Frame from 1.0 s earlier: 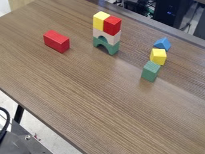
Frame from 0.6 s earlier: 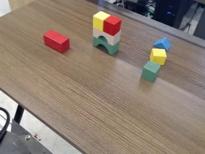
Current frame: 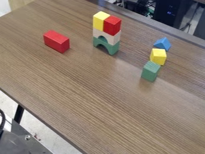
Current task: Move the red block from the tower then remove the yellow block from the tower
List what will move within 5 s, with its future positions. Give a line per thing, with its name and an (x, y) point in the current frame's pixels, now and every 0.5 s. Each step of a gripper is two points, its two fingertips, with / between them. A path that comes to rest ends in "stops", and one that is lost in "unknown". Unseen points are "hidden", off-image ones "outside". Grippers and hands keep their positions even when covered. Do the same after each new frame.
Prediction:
red cube: (112, 25) (112, 25) (112, 25) (112, 25) (112, 25) (113, 28) (113, 45) (103, 69) stops
black robot gripper: outside outside outside (102, 8)/(116, 2) (99, 15)/(114, 8) (98, 24)/(112, 16) (99, 28)/(113, 19) (98, 26)/(112, 18) (93, 21)/(107, 15) (94, 17)/(107, 11) outside

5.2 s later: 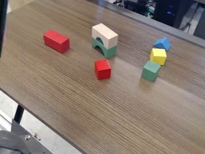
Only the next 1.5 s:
yellow cube: hidden (78, 5) (72, 18) (67, 23)
black robot gripper: outside (69, 9)/(79, 3) (65, 14)/(76, 9) (63, 16)/(75, 11)

